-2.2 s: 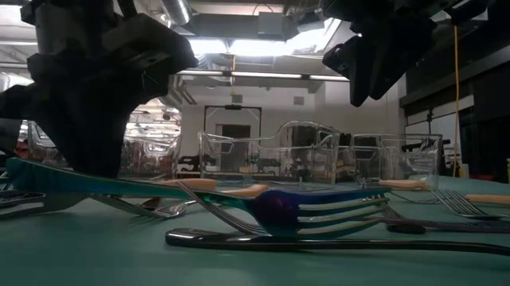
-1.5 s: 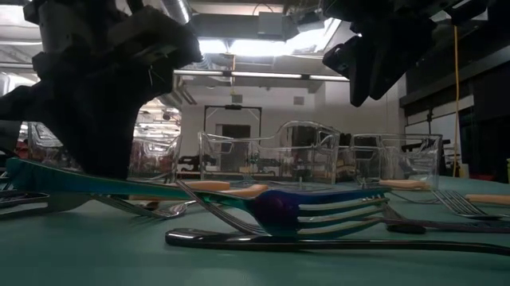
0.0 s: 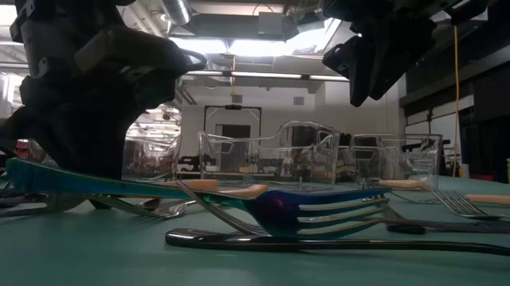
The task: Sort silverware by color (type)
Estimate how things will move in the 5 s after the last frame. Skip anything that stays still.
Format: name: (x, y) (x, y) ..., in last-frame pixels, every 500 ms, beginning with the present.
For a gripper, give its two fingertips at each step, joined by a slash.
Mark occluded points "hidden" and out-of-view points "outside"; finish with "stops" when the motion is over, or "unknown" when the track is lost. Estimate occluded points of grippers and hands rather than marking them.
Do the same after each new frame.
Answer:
fork with wooden handle: (104, 196) (143, 167) (220, 118) (269, 94) (278, 90) (284, 88) (285, 87) (288, 88) (308, 91) (355, 91) (373, 74)
iridescent fork: (209, 198) (215, 198) (226, 198) stops
robot's left gripper: (112, 211)/(113, 211) (146, 169)/(146, 169) (235, 125)/(235, 124) (269, 107)/(269, 107) (275, 105)/(275, 105) (277, 105)/(277, 105) (283, 99)/(283, 99) stops
robot's right gripper: (372, 99)/(356, 105) (341, 79)/(326, 85) (301, 46)/(289, 55) (313, 59)/(301, 68) (324, 67)/(314, 78) (324, 66)/(314, 79) (322, 69)/(316, 76) (317, 74)/(315, 76) (332, 79)/(330, 81) (384, 74)/(382, 76) (400, 56)/(399, 56)

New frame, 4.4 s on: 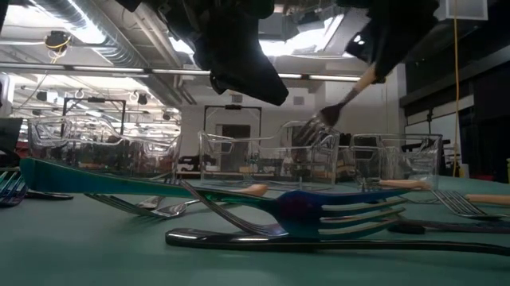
fork with wooden handle: (351, 95) (371, 75) (378, 69) (380, 101) (382, 133) (385, 154) (388, 159) (392, 176) (394, 184) stops
robot's left gripper: (283, 101)/(285, 97) (283, 102)/(285, 97) (284, 101)/(286, 96) (284, 101)/(286, 96) (284, 101)/(286, 96) (284, 101)/(286, 96) (284, 101)/(286, 96) (284, 101)/(286, 96) (279, 104)/(283, 98) (186, 116)/(192, 102) outside
robot's right gripper: (376, 78)/(374, 80) (400, 57)/(399, 58) (395, 60)/(396, 59) (392, 85)/(394, 84) (382, 138)/(384, 137) (388, 154)/(390, 154) (390, 157)/(393, 157) stops

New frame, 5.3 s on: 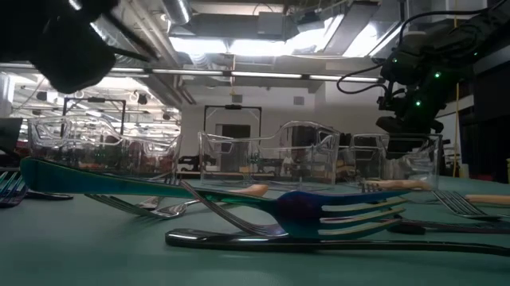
iridescent fork: (6, 191) (6, 191) (7, 192) (8, 196) (9, 195) (33, 155) (111, 103) (235, 95) (271, 77) (278, 71) (279, 71)
robot's left gripper: outside outside outside outside outside (3, 142)/(5, 141) (158, 103)/(159, 103) (241, 87)/(242, 86) (272, 66)/(273, 65) (276, 59)/(277, 58) (276, 58)/(277, 57)
robot's right gripper: (389, 158)/(395, 157) (389, 158)/(395, 157) (389, 158)/(395, 157) (388, 158)/(394, 157) (386, 154)/(392, 153) (360, 121)/(365, 123) (344, 95)/(346, 102) (334, 76)/(334, 85) (319, 35)/(318, 45) (288, 48)/(289, 58) (275, 73)/(278, 81)

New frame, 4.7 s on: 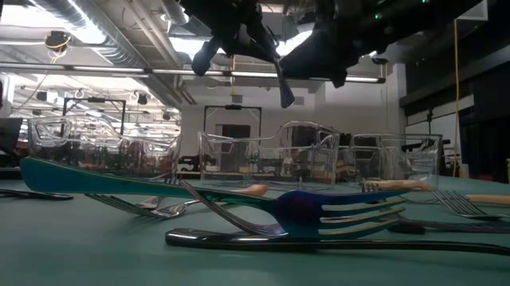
iridescent fork: (279, 71) (280, 71) (279, 72) (279, 73) (281, 75) (288, 73) (297, 70) (293, 72) (280, 113) (278, 147) (279, 173)
robot's left gripper: (276, 59)/(277, 58) (277, 58)/(277, 57) (276, 58)/(277, 57) (276, 58)/(277, 57) (277, 60)/(284, 53) (280, 59)/(286, 52) (274, 56)/(281, 47) (266, 52)/(274, 43) (264, 56)/(271, 47) stops
robot's right gripper: (281, 66)/(283, 74) (275, 73)/(277, 80) (276, 76)/(276, 76) (276, 75)/(276, 76) (276, 75)/(276, 75) (281, 74)/(281, 74) (298, 76)/(298, 76) (294, 75)/(294, 75) (281, 116)/(281, 116) (282, 162)/(282, 162) (282, 179)/(282, 179)

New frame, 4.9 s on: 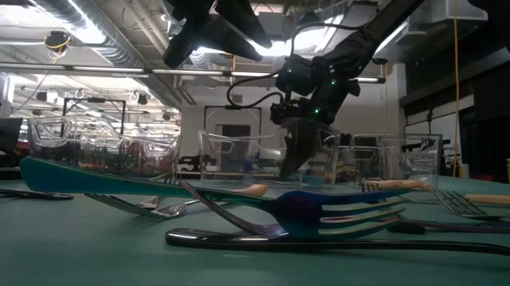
robot's left gripper: (262, 58)/(270, 49) (262, 58)/(270, 49) (262, 58)/(270, 49) (263, 57)/(271, 48) (263, 56)/(270, 45) (231, 91)/(239, 82) (194, 117)/(204, 111) (183, 156)/(193, 153) (169, 175)/(179, 173) (165, 176)/(176, 174) (159, 196)/(170, 196)
robot's right gripper: (283, 179)/(283, 179) (280, 178)/(280, 178) (280, 178)/(282, 178) (278, 177)/(280, 177) (278, 176)/(280, 176) (274, 146)/(276, 147) (275, 104)/(276, 106) (313, 61)/(312, 64) (373, 47)/(368, 50) (406, 31)/(399, 34) (432, 60)/(424, 61)

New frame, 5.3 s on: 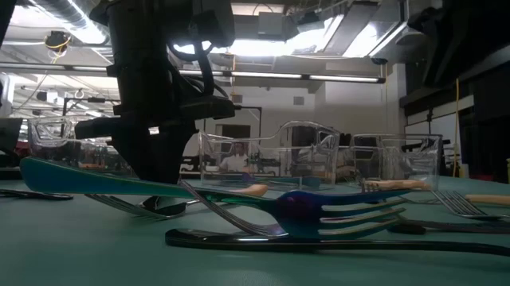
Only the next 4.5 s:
black metal fork: (158, 196) (138, 196) (134, 195) (145, 163) (158, 85) (149, 58) (133, 74) (126, 86) (121, 112) (114, 152)
robot's left gripper: (159, 197)/(169, 197) (162, 198)/(165, 198) (165, 195)/(166, 195) (178, 161)/(179, 161) (195, 77)/(196, 76) (186, 48)/(187, 48) (150, 78)/(150, 78) (146, 84)/(146, 84) (128, 114)/(128, 115) (126, 149)/(127, 149)
robot's right gripper: (437, 86)/(428, 86) (439, 108)/(430, 106) (442, 112)/(432, 111) (440, 111)/(430, 110) (453, 113)/(443, 113) (450, 111)/(439, 111) stops

